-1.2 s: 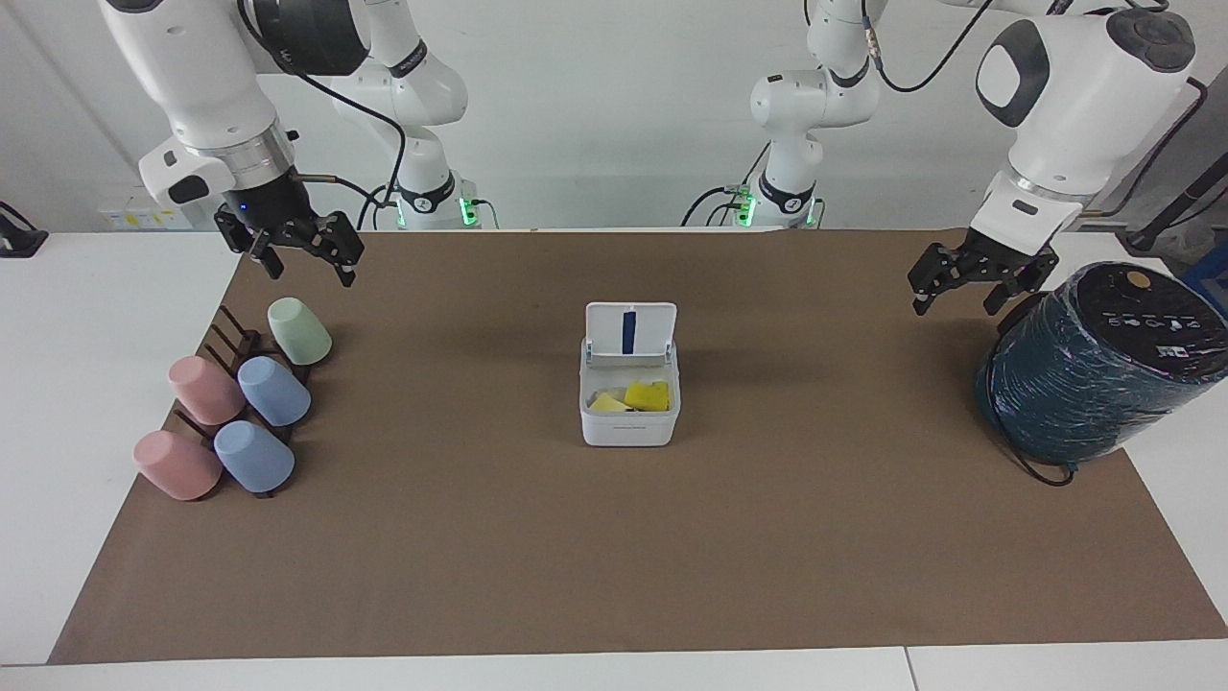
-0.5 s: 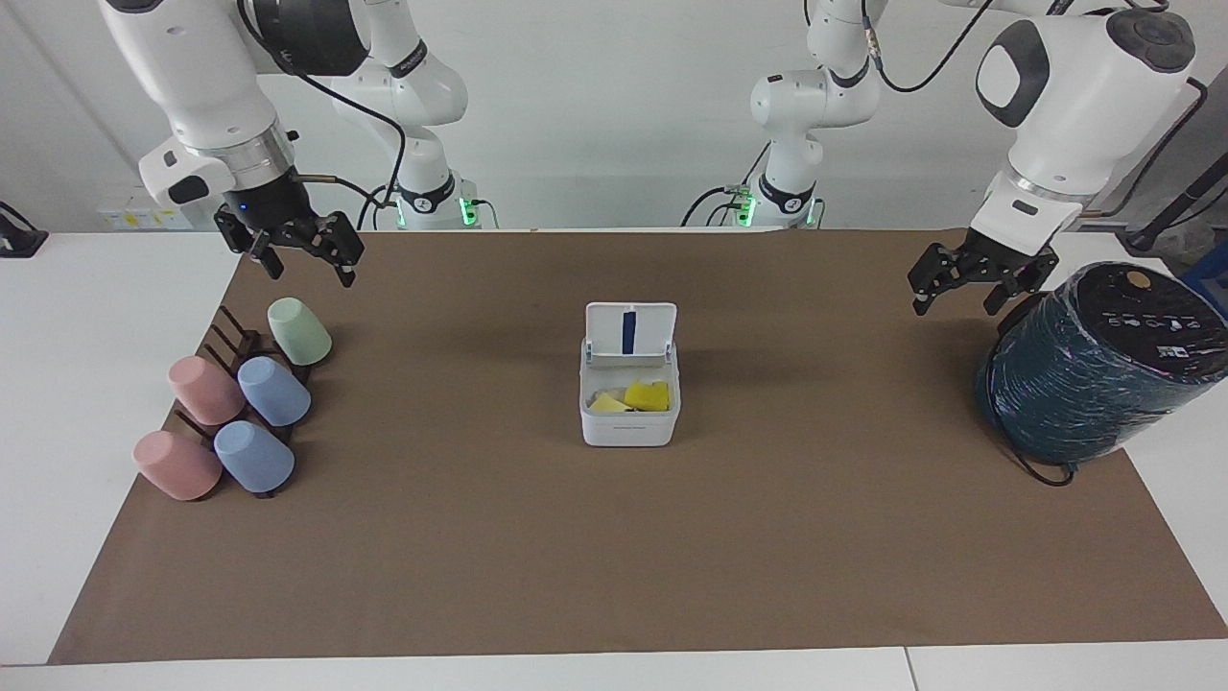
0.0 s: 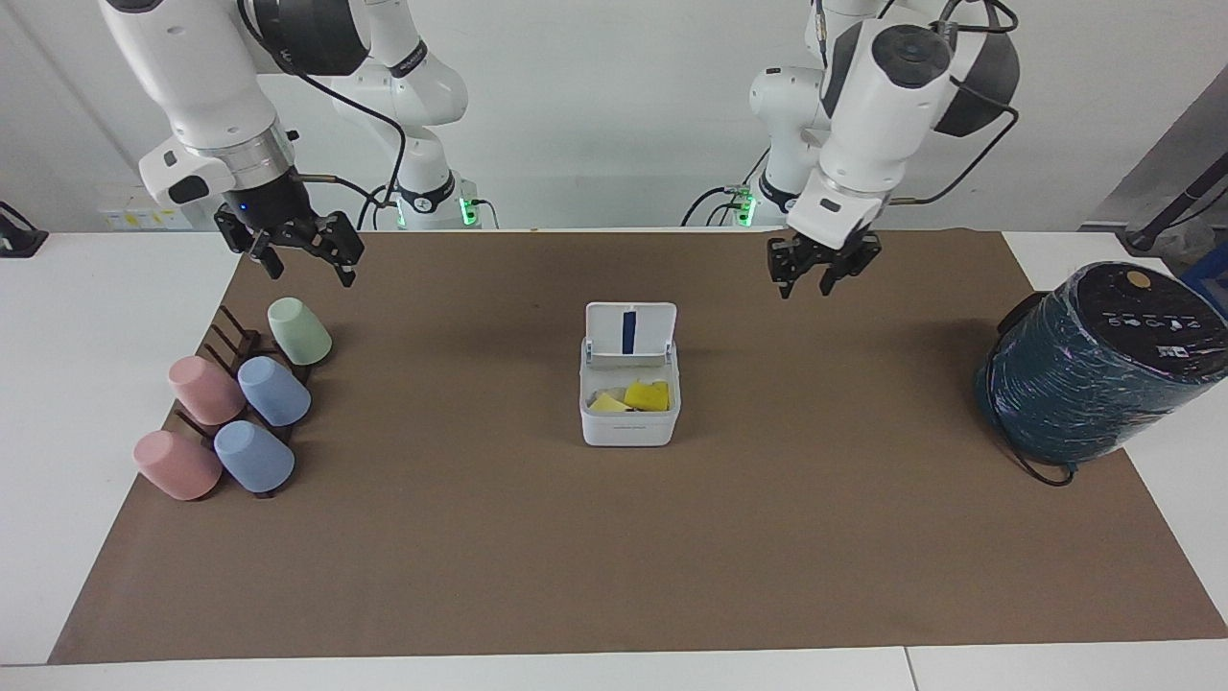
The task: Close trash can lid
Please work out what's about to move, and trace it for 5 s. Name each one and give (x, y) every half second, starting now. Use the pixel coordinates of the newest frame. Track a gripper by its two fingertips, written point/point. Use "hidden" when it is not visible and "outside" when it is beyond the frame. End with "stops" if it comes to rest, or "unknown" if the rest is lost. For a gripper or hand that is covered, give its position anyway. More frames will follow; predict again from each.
white trash can lid: (629, 330) (629, 330) (629, 331) (629, 337) (629, 345) (629, 363) stops
robot's left gripper: (787, 294)/(828, 290) (686, 268)/(709, 266) (625, 279)/(646, 278) (633, 332)/(647, 331) (647, 362)/(650, 362) (643, 382)/(644, 382) (638, 395)/(640, 394) (642, 391)/(644, 391) (664, 380)/(666, 379) (808, 337)/(818, 335) (894, 299)/(944, 293)

